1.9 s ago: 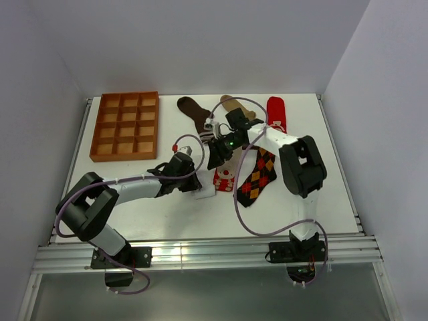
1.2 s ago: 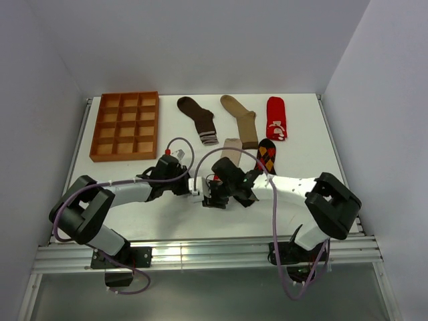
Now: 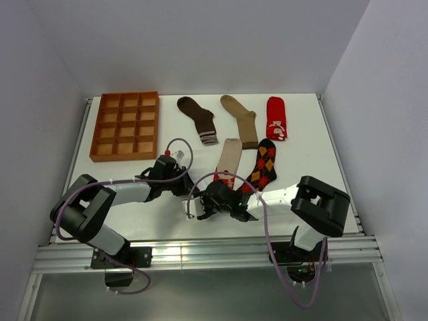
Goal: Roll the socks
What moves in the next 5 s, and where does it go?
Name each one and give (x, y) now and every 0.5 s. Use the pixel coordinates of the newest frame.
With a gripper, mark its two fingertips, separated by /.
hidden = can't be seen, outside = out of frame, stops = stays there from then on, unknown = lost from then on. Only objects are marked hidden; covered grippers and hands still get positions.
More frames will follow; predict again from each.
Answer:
white sock: (200, 185) (197, 186) (195, 189) stops
robot's left gripper: (197, 192)/(198, 192) (195, 193)/(197, 192) (179, 193)/(189, 189) (170, 197)/(178, 193) (180, 197)/(189, 195) (185, 198)/(191, 197) (193, 193)/(193, 193) stops
robot's right gripper: (202, 204)/(200, 194) (198, 200)/(198, 196) (198, 201)/(197, 198) (194, 202)/(194, 199) (194, 201)/(194, 199) (194, 201)/(194, 199) (197, 200)/(198, 195) (205, 181)/(208, 173) (212, 188)/(213, 173) (207, 206)/(205, 190) (203, 207)/(199, 192)

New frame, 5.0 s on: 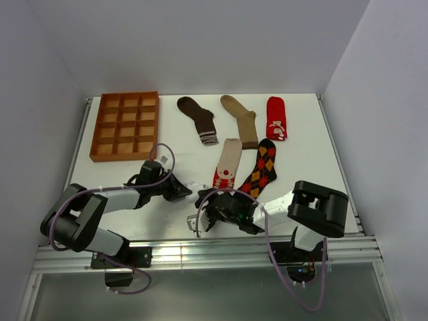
robot's left gripper: (190, 193)/(190, 193) (191, 194)/(191, 194) (178, 196)/(185, 192) (175, 195)/(181, 192) (183, 191)/(187, 188) (184, 191)/(189, 189) (184, 192)/(189, 189) (181, 192)/(188, 188) (178, 194)/(185, 190) (183, 196)/(193, 193) (186, 194)/(196, 191)
robot's right gripper: (203, 206)/(198, 192) (198, 199)/(195, 192) (198, 197)/(196, 191) (210, 204)/(208, 193) (205, 204)/(201, 189) (199, 197)/(194, 183) (194, 191)/(190, 181) (195, 187)/(193, 182) (203, 192)/(201, 188) (202, 190)/(202, 186) (202, 189)/(203, 186)

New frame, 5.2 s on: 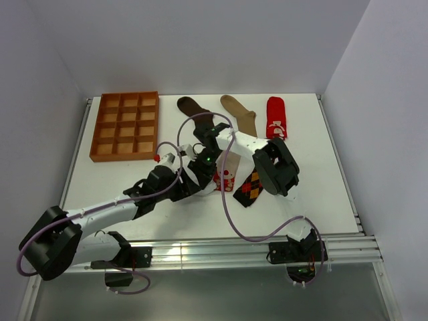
robot's left gripper: (190, 192)/(200, 188) (190, 197)/(198, 190) (191, 197)/(197, 186) (185, 183)/(196, 179) (196, 186)/(210, 193) (200, 184)/(214, 194) (202, 191)/(214, 203) (204, 194)/(215, 206) (210, 197)/(216, 204) (212, 199)/(215, 202) (216, 195)/(219, 198)
robot's right gripper: (202, 188)/(203, 185) (202, 188)/(203, 185) (202, 187)/(204, 184) (203, 187)/(204, 184) (203, 189)/(204, 186) (206, 195)/(207, 192) (210, 199)/(210, 197) (211, 200)/(212, 198) (215, 199)/(215, 197) (218, 199)/(219, 195) (225, 182)/(227, 175)

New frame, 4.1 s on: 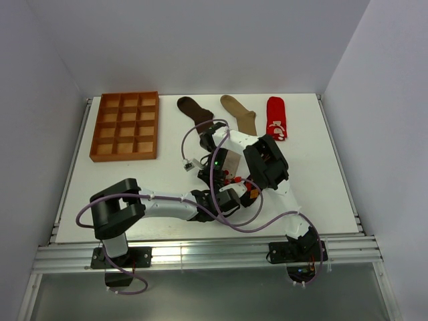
beige and red reindeer sock: (229, 166) (229, 161) (229, 156) stops
robot's left gripper: (211, 199)/(214, 203) (213, 198)/(216, 201) (217, 194)/(219, 197) (215, 193)/(218, 195) (205, 181)/(208, 183) (180, 145)/(184, 145) (129, 97)/(133, 96) (125, 97)/(128, 96) (124, 107)/(127, 106) (126, 112)/(129, 111) (128, 118)/(132, 117)
robot's right gripper: (216, 199)/(216, 197) (219, 197)/(221, 191) (227, 178)/(229, 171) (227, 161)/(232, 151) (231, 141)/(240, 130) (234, 133)/(244, 122) (236, 124)/(247, 112) (235, 121)/(245, 108) (233, 124)/(243, 112) (233, 126)/(242, 114) (232, 128)/(241, 116)

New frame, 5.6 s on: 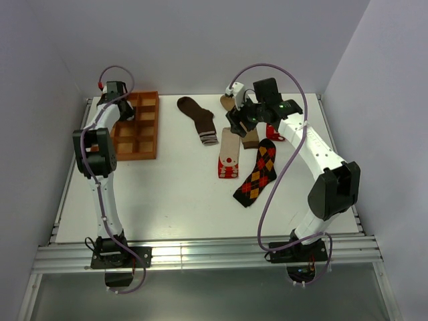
white sock: (130, 113) (127, 110) (127, 112) (125, 115) (123, 116) (122, 115) stops
beige and red reindeer sock: (229, 153) (229, 153) (229, 153) (229, 153) (229, 153) (229, 153) (229, 153) (229, 153) (229, 154) (221, 162) (203, 179)
robot's left gripper: (127, 118)/(130, 116) (126, 118)/(129, 116) (126, 118)/(128, 116) (121, 121)/(128, 115) (118, 122)/(128, 116) (116, 118)/(129, 112) (114, 99)/(128, 93) (155, 120)/(169, 115) (175, 145)/(189, 141) (174, 143)/(188, 139) (171, 144)/(185, 140)
robot's right gripper: (232, 130)/(240, 119) (232, 133)/(241, 121) (232, 134)/(241, 123) (232, 137)/(241, 126) (232, 138)/(240, 127) (232, 138)/(240, 127) (236, 138)/(244, 127) (241, 155)/(249, 144) (231, 166)/(236, 156) (224, 174)/(228, 166) (204, 187)/(208, 180)

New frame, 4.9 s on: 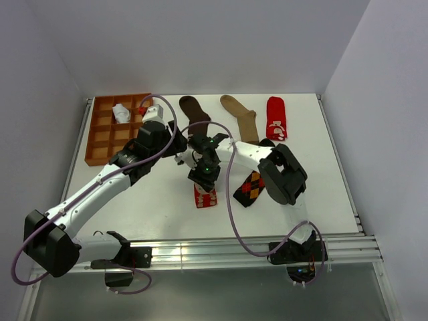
robot's left gripper: (172, 144)/(186, 140) (168, 142)/(183, 138) (144, 125)/(162, 118) (142, 127)/(160, 120) (147, 130)/(165, 123) (155, 139)/(172, 134) (163, 149)/(177, 146) (184, 166)/(193, 166) (199, 183)/(209, 186) (200, 183)/(210, 187) (202, 187)/(211, 191)
robot's right gripper: (207, 191)/(211, 182) (212, 182)/(216, 172) (222, 204)/(221, 188) (211, 207)/(209, 190) (209, 208)/(207, 192) (207, 201)/(206, 195) (207, 196)/(206, 195) (211, 193)/(212, 192) (209, 193)/(209, 193) (210, 190)/(211, 190) (211, 189)/(212, 189)

